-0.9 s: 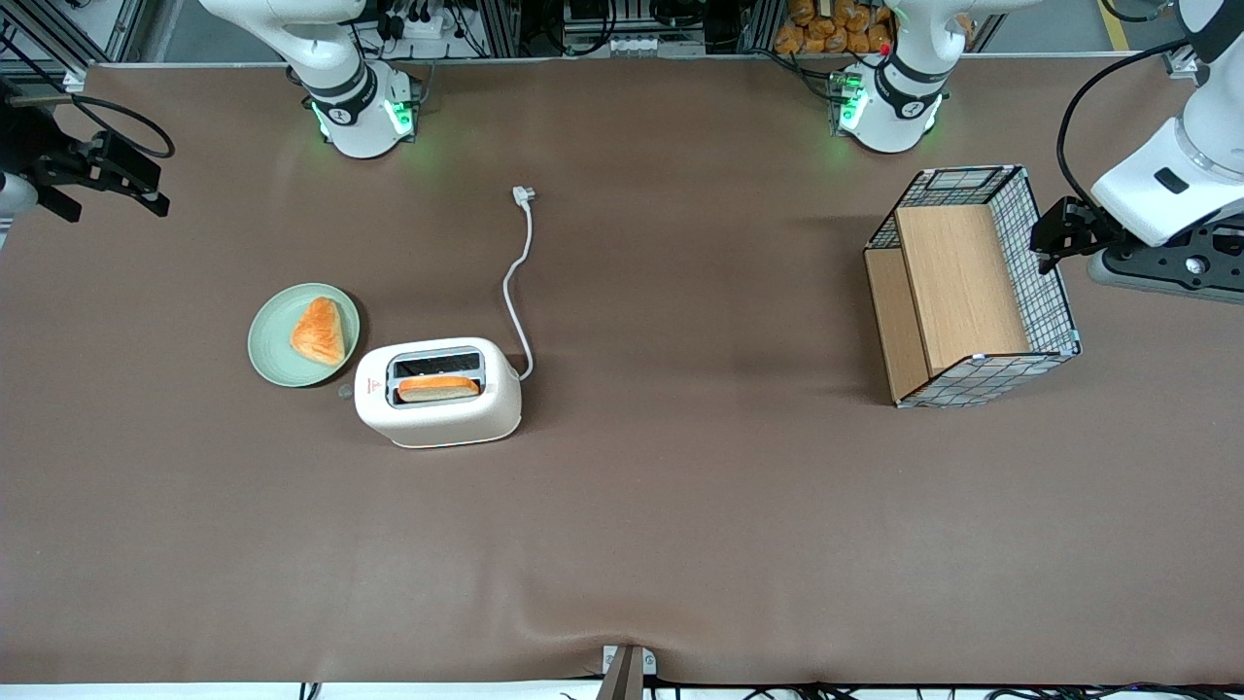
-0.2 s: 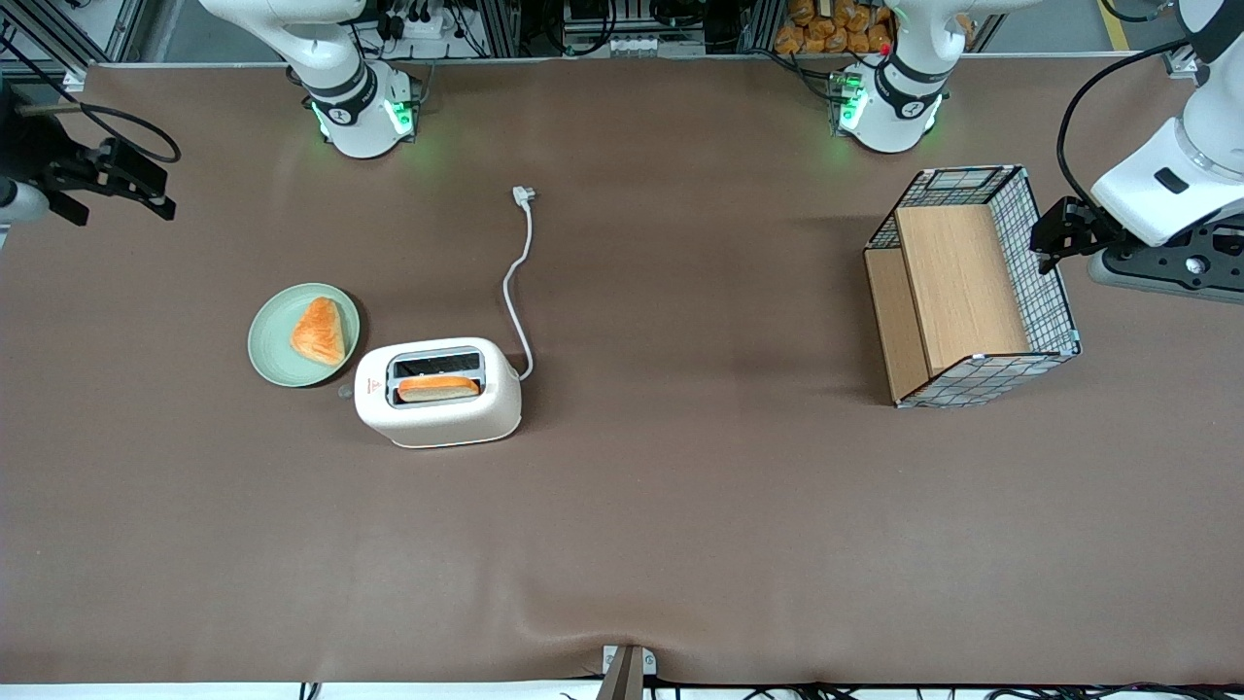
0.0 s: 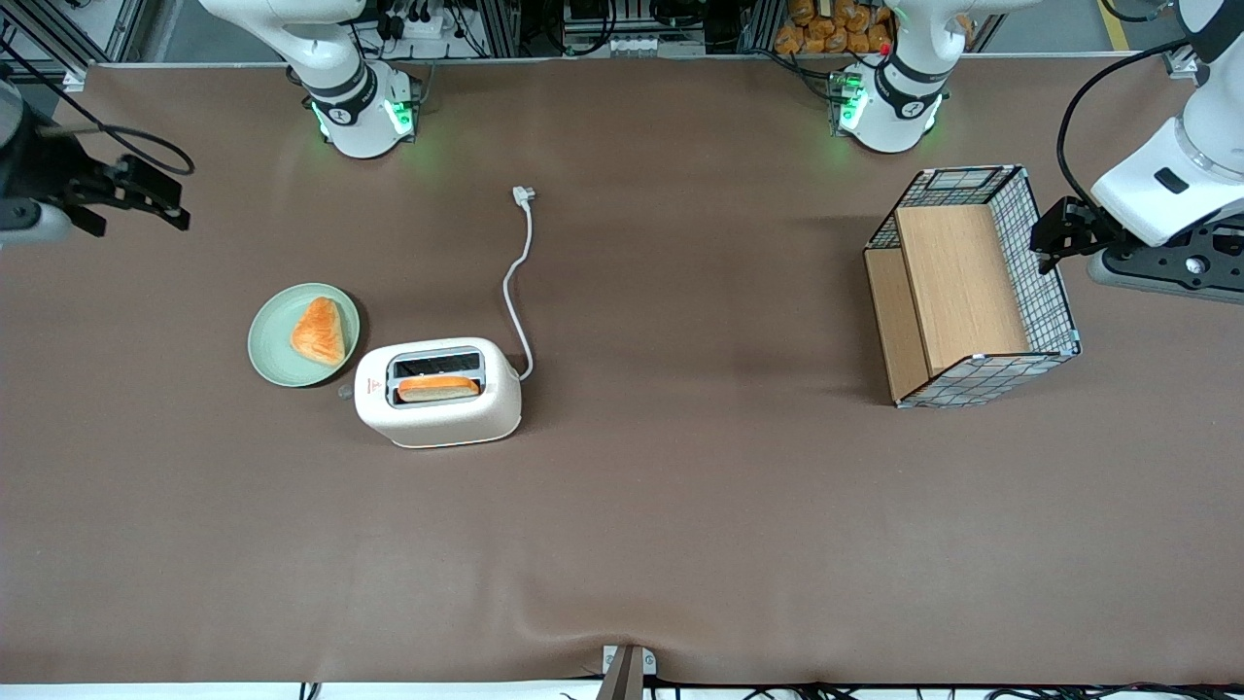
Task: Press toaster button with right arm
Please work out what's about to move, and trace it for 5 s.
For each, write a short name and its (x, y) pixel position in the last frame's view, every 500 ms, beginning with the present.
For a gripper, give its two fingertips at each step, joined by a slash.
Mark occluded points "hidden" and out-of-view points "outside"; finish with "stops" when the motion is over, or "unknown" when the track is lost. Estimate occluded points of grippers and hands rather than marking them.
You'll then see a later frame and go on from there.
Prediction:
gripper: (108, 227)/(185, 222) (155, 271)/(226, 265) (218, 315)/(275, 309) (302, 350)/(311, 349) (325, 379)/(325, 379) (341, 388)/(341, 388) (350, 388)/(351, 388) (355, 391)/(355, 391) (361, 393)/(361, 393) (364, 396)/(364, 396) (369, 400)/(369, 400)

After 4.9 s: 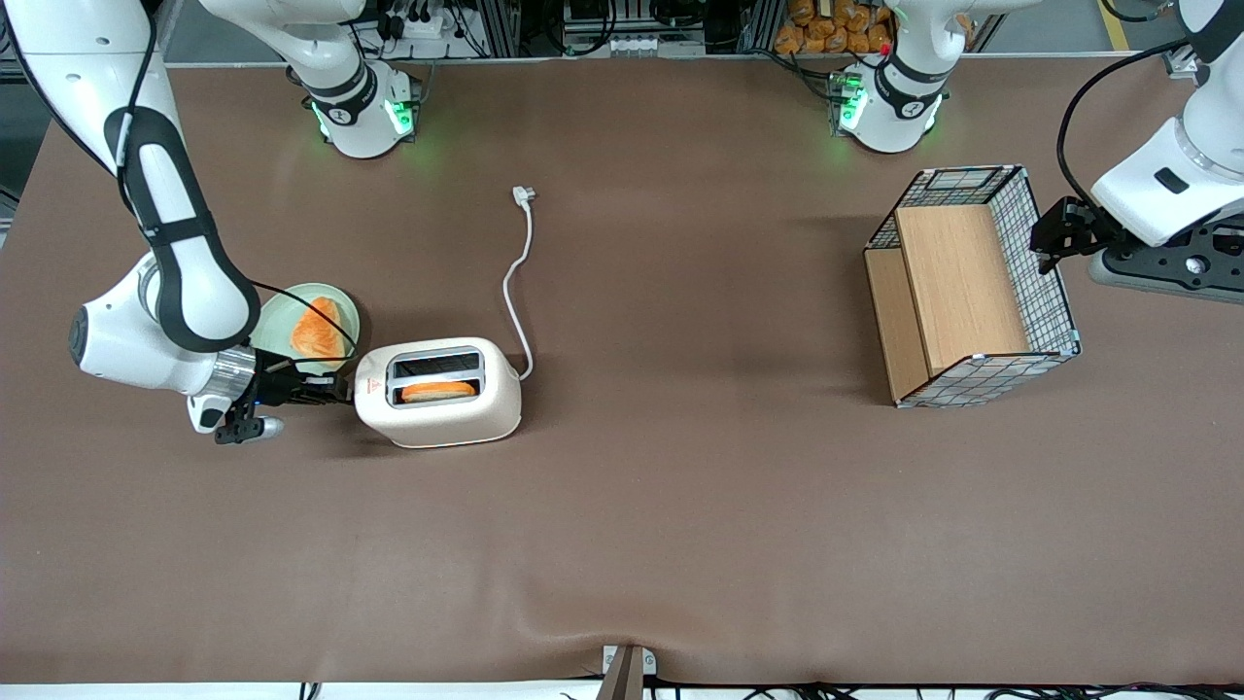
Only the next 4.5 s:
gripper: (368, 400)/(369, 399) (367, 401)/(367, 401) (364, 404)/(374, 402) (340, 408)/(365, 403) (292, 394)/(320, 387) (173, 341)/(228, 331) (87, 272)/(161, 264) (76, 246)/(156, 236) stops

